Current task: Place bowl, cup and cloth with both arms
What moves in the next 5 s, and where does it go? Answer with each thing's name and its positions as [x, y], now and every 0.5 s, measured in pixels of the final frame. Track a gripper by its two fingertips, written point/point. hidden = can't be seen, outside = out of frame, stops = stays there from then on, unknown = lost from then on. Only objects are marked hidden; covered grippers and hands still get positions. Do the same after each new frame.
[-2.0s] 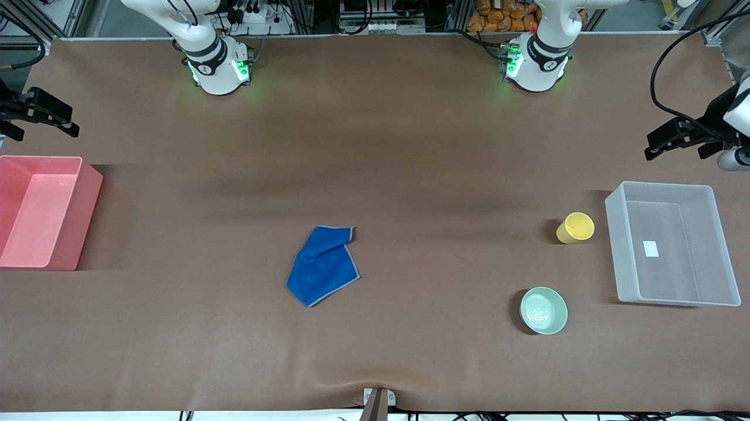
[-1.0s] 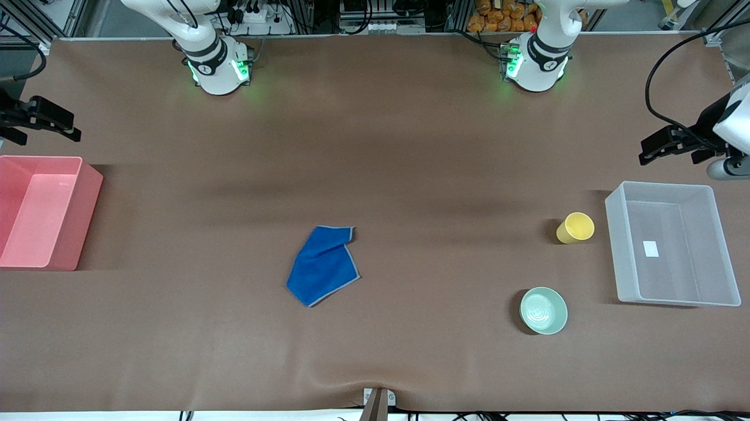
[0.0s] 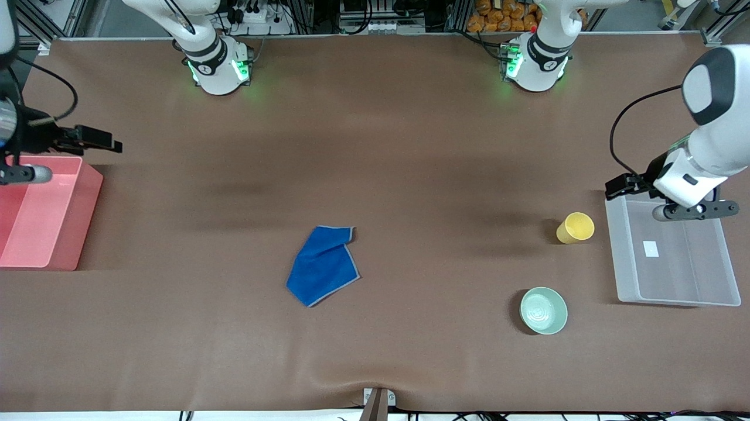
blue cloth: [322, 265] [322, 265] [322, 265] [322, 265] [322, 266] [322, 266] [316, 268] [267, 263] [238, 254] [201, 227] [164, 206]
yellow cup: [575, 228] [575, 228] [575, 228] [575, 228] [584, 228] [615, 230] [667, 235] [673, 261] [661, 267] [658, 269] hidden
robot's left gripper: [608, 198]/[647, 195] [592, 210]/[627, 209] [584, 226]/[612, 225] [581, 228]/[603, 227] [584, 230]/[593, 230] [618, 232]/[619, 232] [690, 233]/[691, 233] [688, 261]/[689, 261] [671, 267]/[672, 266] [667, 269]/[673, 268] [676, 266]/[705, 265]
robot's right gripper: [86, 151]/[122, 148] [141, 190]/[174, 192] [192, 223]/[225, 225] [251, 241]/[281, 245] [289, 247]/[315, 257] [306, 255]/[312, 258] [305, 258]/[305, 258] [263, 253]/[263, 253] [230, 246]/[231, 247] [190, 217]/[191, 217] [155, 179]/[155, 179]

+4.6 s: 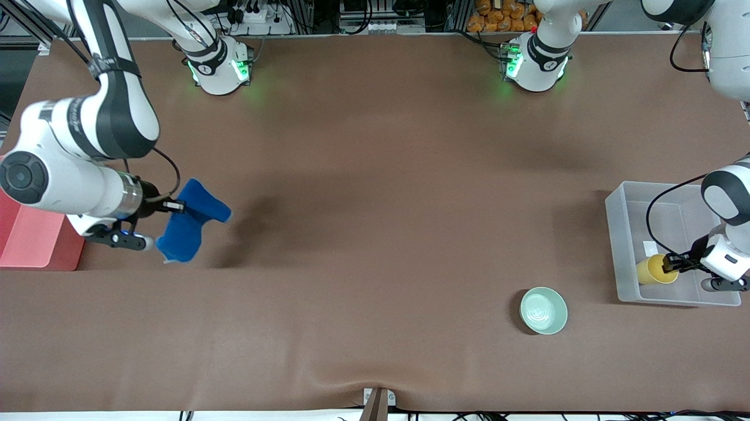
blue cloth: [191, 220] [154, 200] [117, 181] [80, 174] [43, 178] [23, 189] [11, 204] [8, 220] [8, 228] [11, 233] [16, 235]
mint green bowl: [544, 310] [544, 310] [544, 310] [544, 310] [544, 310] [545, 306] [546, 306] [560, 303] [603, 295] [648, 251] [676, 218]
robot's left gripper: [666, 270]/[680, 269] [676, 267]/[705, 265] [609, 279]/[635, 273] [576, 294]/[599, 286] [563, 299]/[583, 290] [566, 307]/[579, 299] [565, 311]/[575, 304] [567, 309]/[568, 308] [621, 289]/[622, 288] [697, 232]/[698, 232] [700, 220]/[701, 220]
robot's right gripper: [180, 205]/[181, 206] [144, 171]/[144, 171] [101, 159]/[102, 159] [55, 153]/[56, 153] [17, 160]/[18, 160] outside outside outside outside outside outside

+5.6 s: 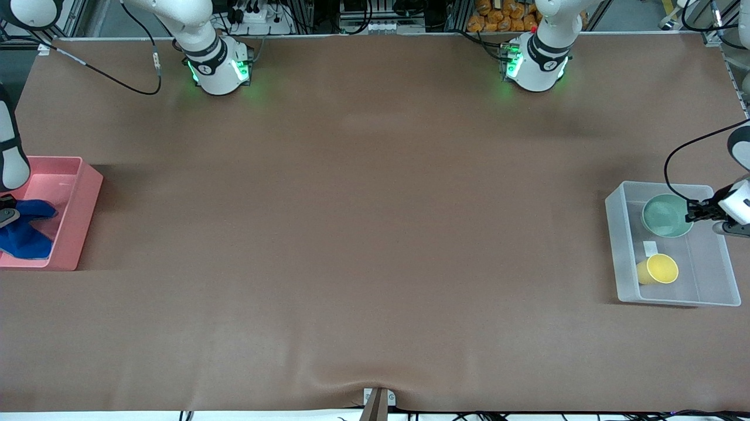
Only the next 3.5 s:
robot's left gripper: [689, 219]/[690, 219] [675, 220]/[687, 222] [683, 230]/[721, 237] [690, 229]/[731, 230] [648, 211]/[690, 205] [653, 168]/[699, 165] [654, 160]/[701, 157] [652, 161]/[698, 158]
robot's right gripper: [7, 221]/[8, 220] [13, 219]/[14, 219] [6, 226]/[24, 216] outside/[10, 206] outside/[22, 191] [30, 197]/[68, 184] [84, 174]/[129, 169] [27, 138]/[74, 138]

